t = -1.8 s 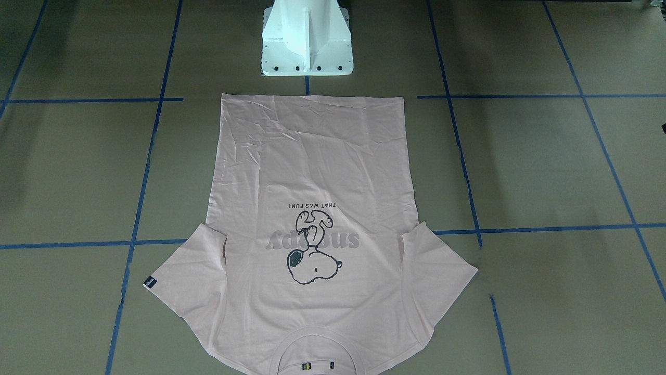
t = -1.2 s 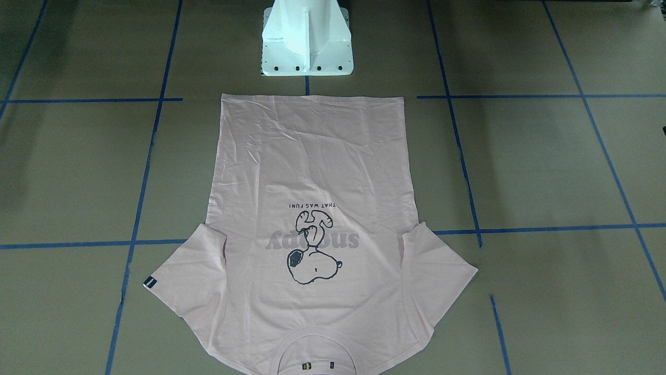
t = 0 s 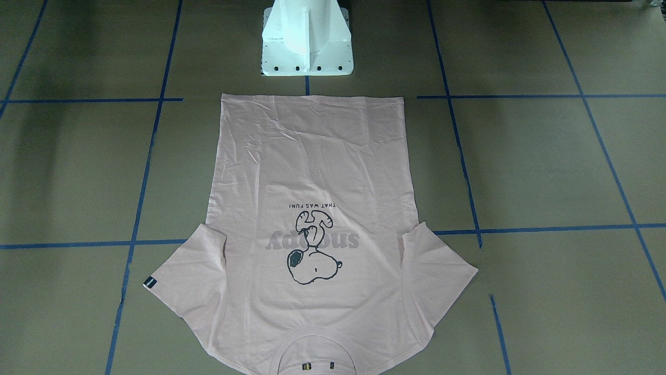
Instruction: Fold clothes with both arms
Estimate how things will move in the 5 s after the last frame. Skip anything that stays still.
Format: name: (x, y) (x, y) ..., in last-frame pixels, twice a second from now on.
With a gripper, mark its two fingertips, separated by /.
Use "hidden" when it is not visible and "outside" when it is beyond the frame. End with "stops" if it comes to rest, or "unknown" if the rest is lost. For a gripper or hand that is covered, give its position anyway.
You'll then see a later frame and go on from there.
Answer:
robot's left gripper: outside outside outside/(626, 188) outside/(621, 188) stops
robot's right gripper: outside outside (91, 273)/(43, 279) (154, 285)/(121, 286) (160, 285)/(131, 284) (159, 285)/(133, 285) (163, 283)/(138, 283) (160, 283)/(143, 283) (161, 286)/(160, 286) (205, 286)/(204, 286) (254, 277)/(252, 277)

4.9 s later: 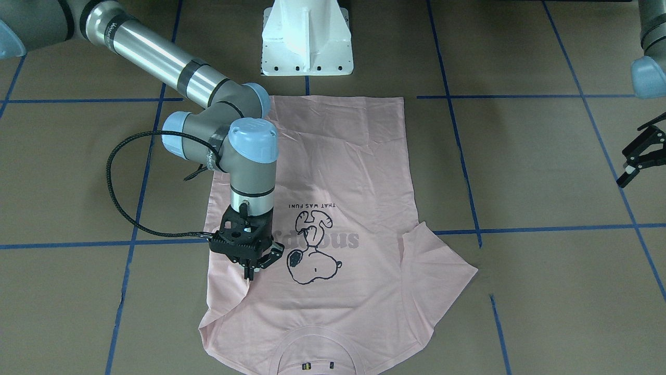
robot's left gripper: outside/(621, 187) outside/(620, 188) (624, 226)/(578, 208) (548, 259)/(514, 253) (502, 276)/(476, 275) (485, 274)/(467, 274) (482, 275)/(466, 275) (475, 273)/(466, 273) (470, 273)/(469, 273) (457, 271)/(457, 271) (418, 269)/(418, 269)
robot's right gripper: (250, 278)/(249, 277) (271, 277)/(246, 274) (229, 281)/(182, 283) (80, 272)/(24, 285) (23, 258)/outside stops

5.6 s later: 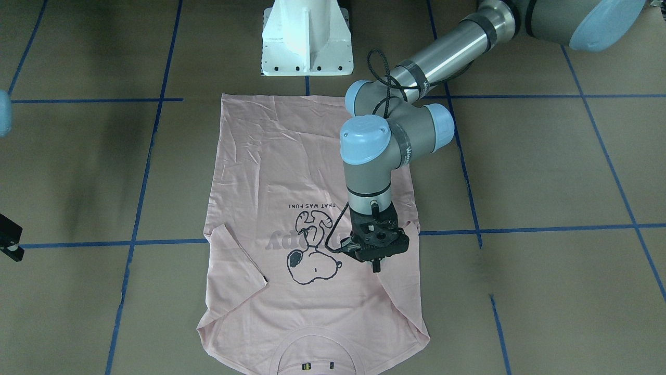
robot's left gripper: (376, 270)/(376, 270) (383, 268)/(361, 270) (396, 220)/(354, 217) (390, 156)/(351, 147) (386, 123)/(351, 116) (394, 109)/(375, 108) (406, 107)/(391, 107) (410, 106)/(396, 106) (407, 103)/(394, 103) (402, 102)/(395, 102) (397, 101)/(397, 101)
robot's right gripper: (20, 258)/outside (31, 257)/outside (102, 215)/(54, 224) (171, 135)/(132, 140) (217, 101)/(184, 104) (233, 88)/(205, 90) (236, 85)/(208, 87) stops

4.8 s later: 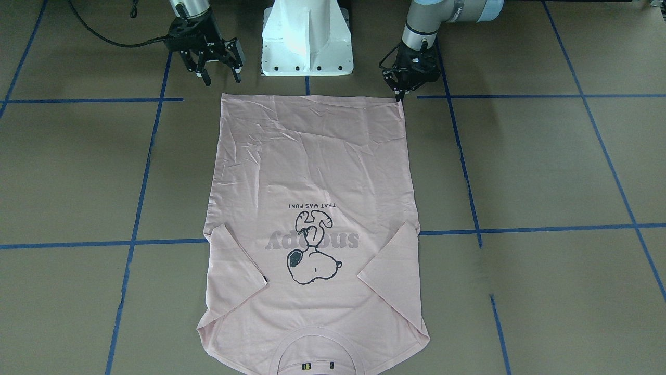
pink Snoopy T-shirt: (313, 243) (313, 243) (313, 243) (313, 243) (313, 243) (313, 212) (313, 178) (314, 157) (317, 199) (319, 210) (321, 214)
robot's left gripper: (398, 102)/(398, 102) (396, 99)/(395, 99) (394, 99)/(394, 99) (395, 99)/(394, 99) (395, 99)/(394, 99) (390, 91)/(390, 91) (391, 24)/(391, 24) (394, 22)/(393, 22) (413, 109)/(412, 109) (425, 185)/(424, 185) (439, 237)/(439, 237)
robot's right gripper: (239, 82)/(211, 85) (239, 90)/(218, 90) (232, 94)/(219, 93) (230, 96)/(219, 94) (225, 97)/(224, 97) (223, 92)/(223, 92) (206, 32)/(206, 32) (210, 22)/(210, 22) (217, 98)/(217, 98) (210, 193)/(210, 193) (218, 253)/(218, 253)

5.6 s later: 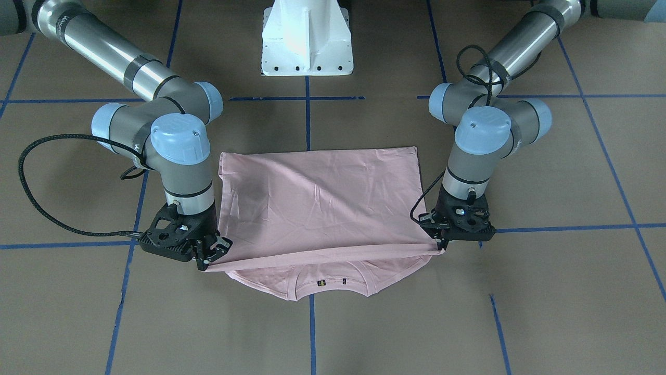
pink Snoopy T-shirt: (323, 219) (322, 220) (321, 220) (321, 221) (321, 221) (321, 221) (321, 221) (321, 221) (336, 228) (354, 237) (372, 245)
robot's left gripper: (441, 248)/(440, 248) (435, 248)/(435, 248) (438, 248)/(431, 247) (456, 229)/(420, 223) (460, 186)/(422, 179) (426, 165)/(404, 163) (419, 161)/(400, 159) (416, 160)/(399, 158) (407, 158)/(406, 158) (431, 172)/(431, 172) (489, 247)/(488, 247)
robot's right gripper: (205, 267)/(205, 267) (200, 271)/(200, 271) (201, 272)/(200, 272) (216, 264)/(190, 261) (206, 239)/(162, 239) stops

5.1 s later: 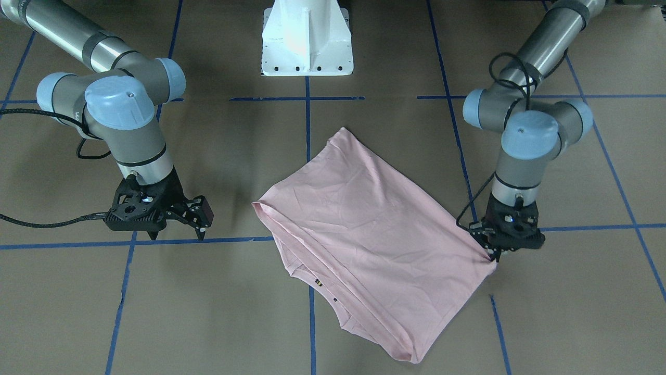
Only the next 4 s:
pink Snoopy T-shirt: (374, 246) (397, 263) (406, 270) stops
robot's left gripper: (493, 258)/(493, 258) (524, 326)/(524, 326) (544, 323)/(511, 316) (551, 311)/(505, 299) stops
robot's right gripper: (201, 237)/(158, 237) (199, 239)/(156, 239) (227, 244)/(186, 240) (297, 258)/(270, 254) (324, 255)/(302, 251) (327, 260)/(308, 258) (322, 260)/(308, 257) (317, 257)/(316, 257) (312, 244)/(311, 244)

